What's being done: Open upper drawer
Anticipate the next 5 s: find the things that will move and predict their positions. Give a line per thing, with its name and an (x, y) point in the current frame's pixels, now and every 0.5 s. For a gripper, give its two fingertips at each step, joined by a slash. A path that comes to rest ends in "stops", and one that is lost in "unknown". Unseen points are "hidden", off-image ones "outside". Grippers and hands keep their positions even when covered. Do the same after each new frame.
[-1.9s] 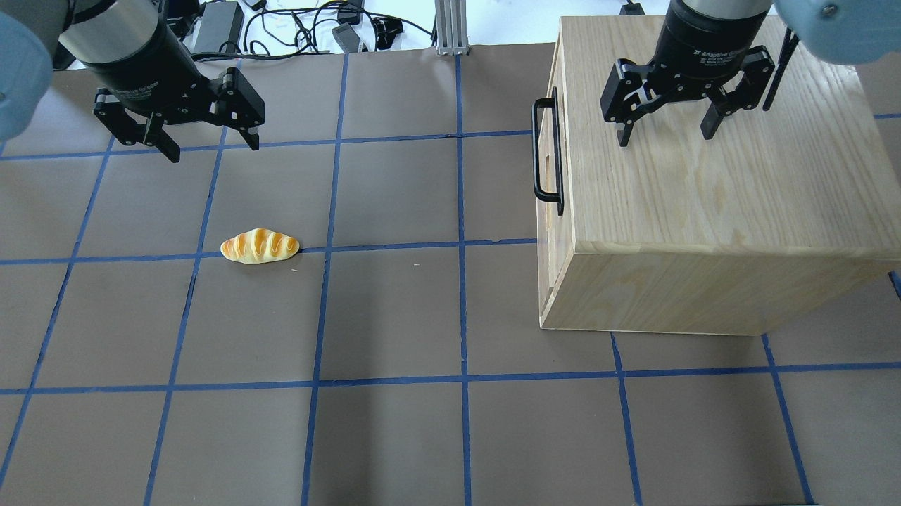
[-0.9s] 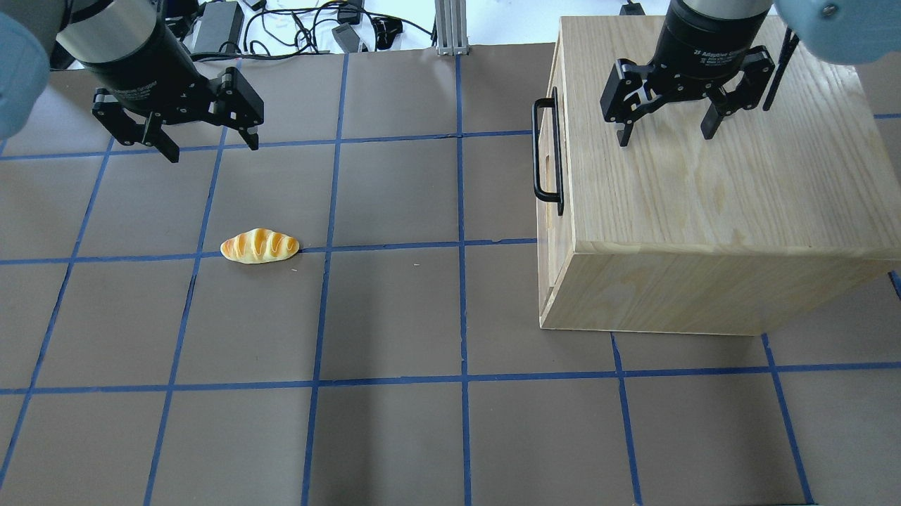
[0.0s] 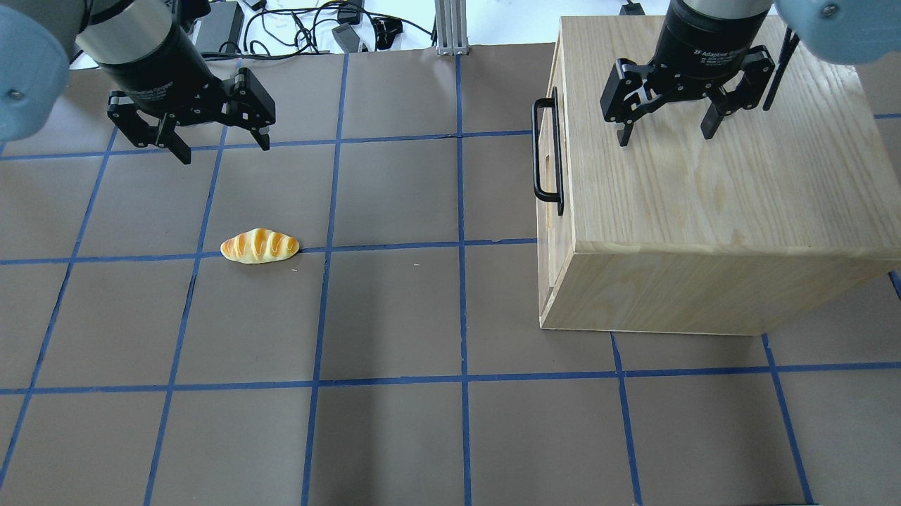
robot's left gripper: (192, 158)/(264, 145) (254, 150)/(323, 133) (343, 145)/(408, 126) (407, 142)/(470, 120) (444, 147)/(506, 128) (468, 156)/(529, 138) (477, 161)/(538, 145) (481, 164)/(543, 150) (483, 170)/(544, 156) (485, 173)/(545, 159) (472, 166)/(532, 157)

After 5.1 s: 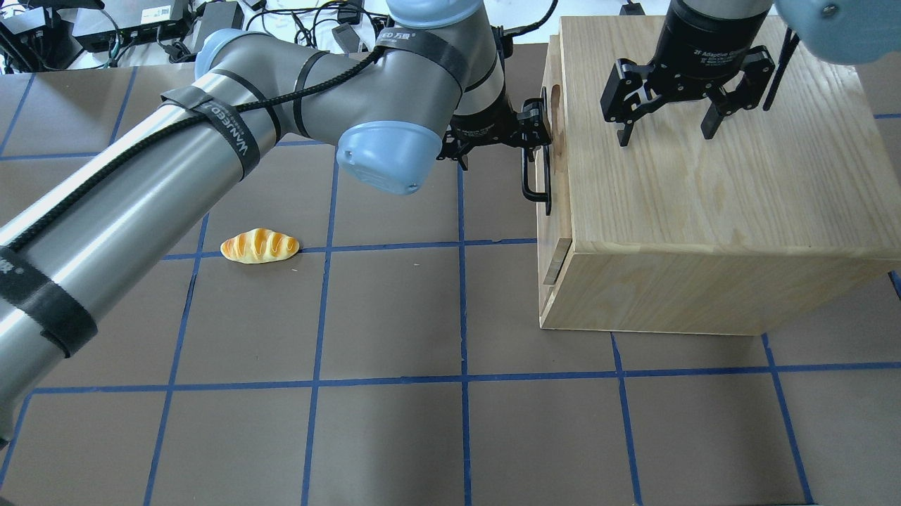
wooden drawer with black handle: (673, 157) (668, 157) (662, 157) (650, 157) (637, 157) (626, 157) (610, 157) (591, 157) (577, 157) (564, 157) (551, 157)
robot's left gripper: (468, 165)/(528, 157) (462, 158)/(522, 151) (456, 157)/(517, 150) (445, 155)/(505, 149) (433, 147)/(492, 142) (424, 144)/(483, 139) (408, 138)/(466, 134) (391, 134)/(449, 131) (376, 132)/(434, 131) (364, 128)/(422, 127) (351, 123)/(409, 124)

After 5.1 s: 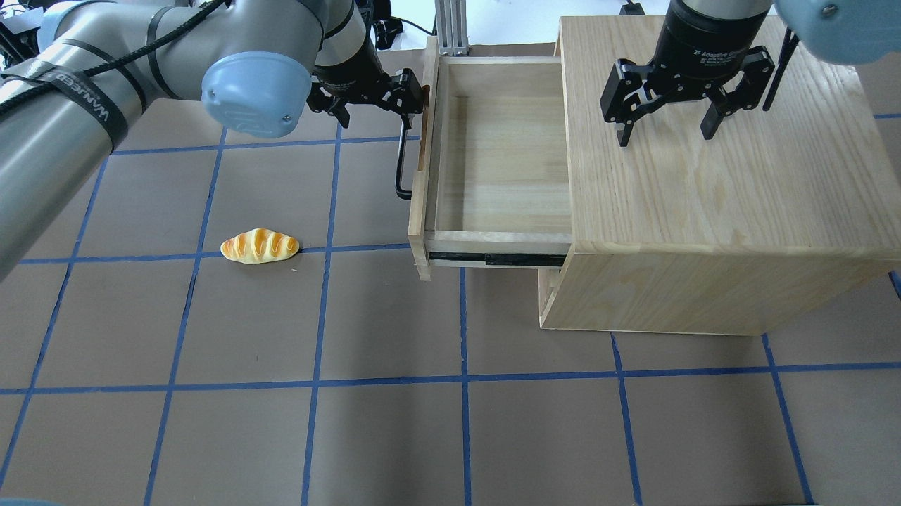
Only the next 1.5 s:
robot's left gripper: (349, 122)/(407, 123) (340, 119)/(397, 121) (326, 122)/(386, 124) (256, 110)/(323, 108)

